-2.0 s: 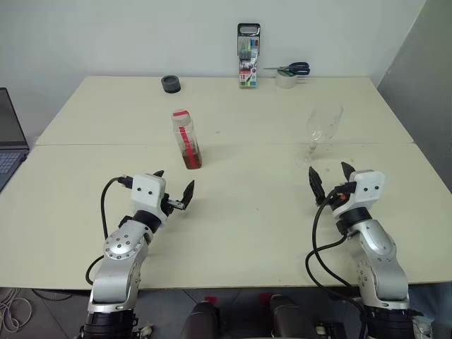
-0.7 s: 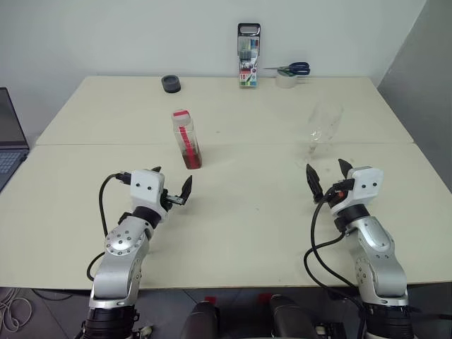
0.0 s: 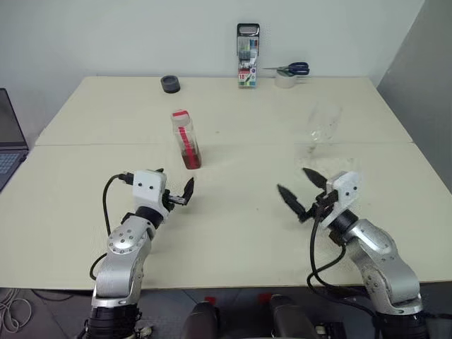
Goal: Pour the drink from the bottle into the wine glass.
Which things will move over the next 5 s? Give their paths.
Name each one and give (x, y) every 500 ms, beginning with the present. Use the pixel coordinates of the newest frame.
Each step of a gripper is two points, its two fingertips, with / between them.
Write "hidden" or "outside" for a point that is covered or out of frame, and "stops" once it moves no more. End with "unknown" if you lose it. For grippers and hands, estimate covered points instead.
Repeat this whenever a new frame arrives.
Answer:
clear drink bottle with red stripe: (187, 141) (187, 141) (187, 141) (187, 141) (187, 141) (207, 149) (232, 159) (250, 167) (252, 173) (253, 178) (254, 182)
white bottle cap with red stripe: (181, 117) (181, 117) (181, 117) (181, 117) (181, 117) (203, 124) (231, 133) (251, 141) (254, 148) (257, 155) (258, 159)
left gripper: (163, 168)/(194, 177) (169, 154)/(201, 159) (169, 142)/(201, 144) (170, 133)/(202, 135) (170, 124)/(203, 125) (198, 131)/(223, 137) (232, 139)/(247, 151) (256, 148)/(265, 163) (261, 154)/(269, 171) (266, 161)/(272, 178) (268, 165)/(274, 183)
right gripper: (277, 184)/(302, 167) (259, 193)/(279, 169) (259, 193)/(278, 168) (260, 189)/(278, 163) (261, 185)/(278, 157) (259, 173)/(277, 147) (255, 160)/(276, 135) (247, 158)/(267, 133) (246, 163)/(259, 140) (246, 167)/(251, 146) (245, 169)/(249, 149)

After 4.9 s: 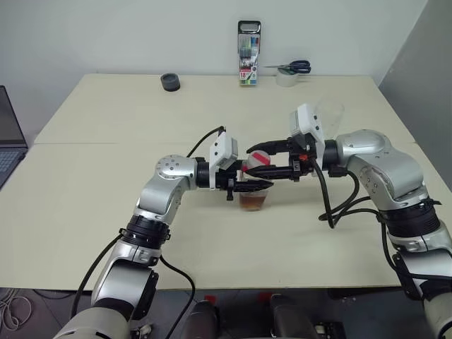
white bottle cap with red stripe: (258, 160) (258, 156) (258, 155) (258, 157) (259, 158) (257, 151) (259, 151) (260, 150) (260, 154) stops
left gripper: (268, 166)/(274, 184) (268, 162)/(274, 180) (268, 162)/(273, 179) (267, 163)/(273, 181) (267, 164)/(273, 181) (266, 158)/(271, 175) (267, 158)/(272, 175) (267, 157)/(273, 174) (268, 161)/(273, 178) stops
right gripper: (245, 172)/(246, 151) (243, 161)/(262, 139) (240, 157)/(262, 136) (241, 163)/(252, 143) (244, 167)/(252, 147) (247, 166)/(269, 139) (240, 151)/(269, 131) (239, 146)/(259, 135) (241, 159)/(249, 144) (242, 162)/(251, 142) (245, 162)/(258, 137)

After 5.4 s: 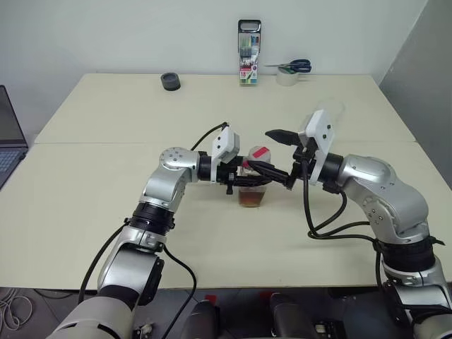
right gripper: (246, 162)/(265, 133) (251, 167)/(269, 137) (247, 159)/(267, 130) (249, 155)/(271, 128) (254, 158)/(275, 130) (257, 160)/(277, 132) (257, 161)/(278, 133) (256, 161)/(276, 131) (248, 159)/(269, 130) stops

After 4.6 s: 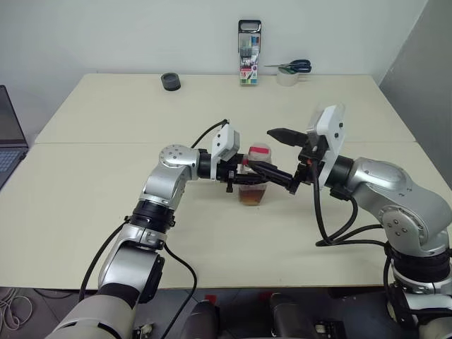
clear drink bottle with red stripe: (254, 177) (254, 177) (255, 178) (255, 177) (256, 181) (255, 182) (254, 181) (251, 181) (224, 157) (187, 150) (149, 148)
white bottle cap with red stripe: (259, 153) (259, 155) (260, 155) (261, 155) (266, 155) (265, 157) (266, 155) (293, 152) (299, 186) (298, 202) (295, 210)
left gripper: (268, 160)/(273, 178) (268, 162)/(273, 179) (268, 162)/(274, 180) (268, 162)/(274, 180) (270, 166)/(276, 183) (270, 169)/(276, 185) (270, 168)/(276, 185) (266, 166)/(272, 182) (228, 137)/(242, 150) (182, 130)/(203, 139) (136, 131)/(164, 134)
right gripper: (246, 162)/(266, 132) (248, 160)/(269, 133) (247, 161)/(263, 141) (246, 162)/(260, 145) (252, 160)/(267, 146) (249, 163)/(267, 142) (250, 160)/(263, 142) (277, 156)/(290, 142) (285, 188)/(306, 167) (266, 195)/(286, 170) (241, 194)/(258, 167)

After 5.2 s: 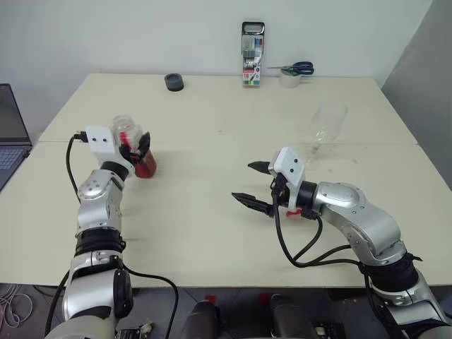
clear drink bottle with red stripe: (134, 147) (132, 150) (132, 150) (135, 150) (132, 151) (126, 154) stops
clear wine glass: (323, 133) (323, 133) (323, 133) (325, 134) (322, 134) (317, 132) (299, 132) (219, 145) (215, 153) stops
left gripper: (117, 131)/(148, 132) (127, 148)/(160, 153) (121, 165)/(156, 169) (156, 182)/(183, 193) (193, 189)/(211, 211) (213, 192)/(222, 222) (200, 197)/(211, 226) (171, 196)/(188, 220) (162, 178)/(183, 200) (166, 165)/(188, 187) (167, 163)/(191, 183)
right gripper: (231, 194)/(247, 165) (233, 196)/(249, 168) (250, 200)/(268, 175) (284, 182)/(310, 170) (300, 159)/(330, 155) (300, 145)/(326, 142) (285, 148)/(295, 146) (211, 165)/(220, 160) (208, 172)/(220, 164) (206, 178)/(227, 160) (230, 183)/(247, 163)

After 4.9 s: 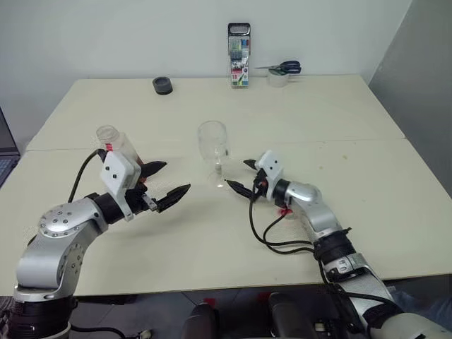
clear drink bottle with red stripe: (122, 155) (124, 154) (129, 153) (135, 150) (135, 150) (135, 150) (135, 150) (162, 128) (196, 111) (193, 106) (190, 101)
white bottle cap with red stripe: (287, 212) (288, 212) (291, 213) (295, 214) hidden hidden (295, 214) stops
clear wine glass: (215, 153) (217, 153) (221, 153) (225, 153) stops
left gripper: (167, 163)/(191, 184) (158, 167)/(186, 184) (134, 178)/(167, 186) (115, 178)/(151, 180) (115, 168)/(150, 170) (121, 154)/(155, 156) (126, 150)/(149, 153) (151, 128)/(173, 132) (198, 98)/(207, 119) (195, 91)/(200, 114) (191, 89)/(194, 111)
right gripper: (225, 180)/(243, 161) (243, 198)/(257, 173) (247, 216)/(257, 183) (245, 219)/(254, 185) (241, 217)/(250, 182) (234, 207)/(245, 172) (232, 195)/(246, 160) (243, 179)/(261, 148) (245, 165)/(268, 138) (243, 161)/(265, 136) (240, 158)/(263, 133)

